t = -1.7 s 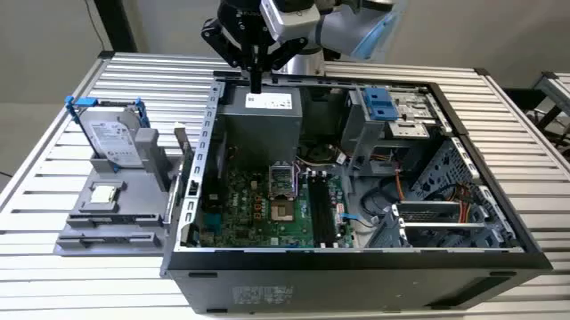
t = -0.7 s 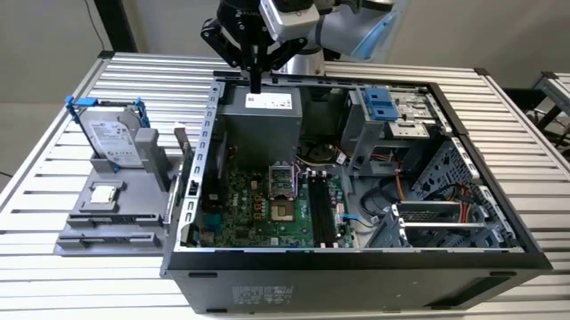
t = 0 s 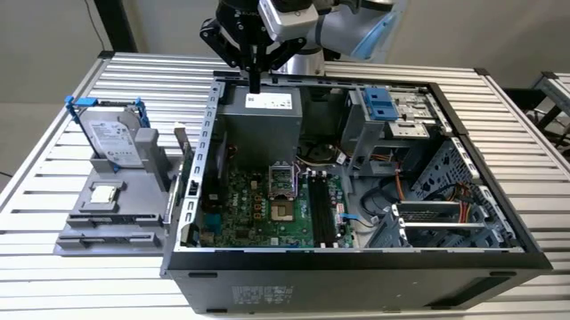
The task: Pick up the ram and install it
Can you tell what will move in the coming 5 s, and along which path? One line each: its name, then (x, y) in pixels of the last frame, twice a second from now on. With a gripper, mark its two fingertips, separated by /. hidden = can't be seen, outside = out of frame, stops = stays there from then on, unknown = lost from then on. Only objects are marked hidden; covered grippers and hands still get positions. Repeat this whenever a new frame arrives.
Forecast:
gripper: (256, 90)/(256, 90) (255, 90)/(255, 90) (251, 90)/(251, 90) (246, 90)/(246, 90) (239, 90)/(239, 90) (232, 89)/(232, 89) (227, 89)/(227, 89) (220, 89)/(220, 89) (212, 88)/(212, 88) (203, 88)/(203, 88) (194, 87)/(194, 87)

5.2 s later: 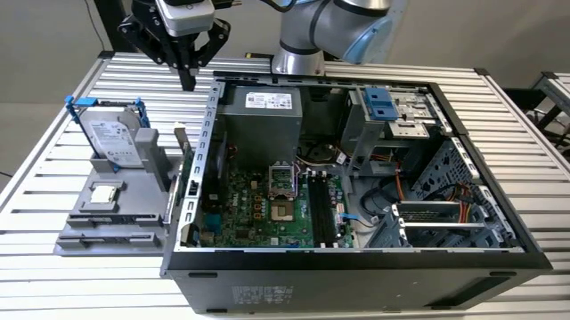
gripper: (190, 87)/(190, 87) (180, 87)/(180, 87) (168, 86)/(168, 86) (158, 86)/(158, 86) (149, 85)/(149, 85) (141, 85)/(141, 85) (134, 84)/(134, 84) (126, 84)/(126, 84) (118, 84)/(118, 84) stops

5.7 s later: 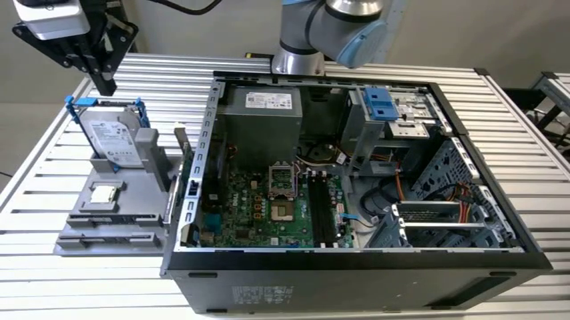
gripper: (111, 91)/(111, 91) (103, 94)/(103, 94) (93, 94)/(93, 94) (87, 96)/(87, 96) (85, 99)/(85, 99) (81, 105)/(81, 105) (78, 111)/(78, 111) (75, 116)/(75, 116) (72, 121)/(72, 121) (70, 125)/(70, 125) (67, 130)/(67, 130)

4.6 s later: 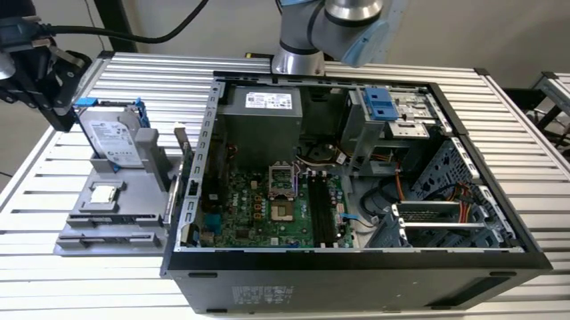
gripper: (69, 126)/(69, 126) (66, 131)/(66, 131) (62, 134)/(62, 134) (57, 135)/(57, 135) (54, 139)/(54, 139) stops

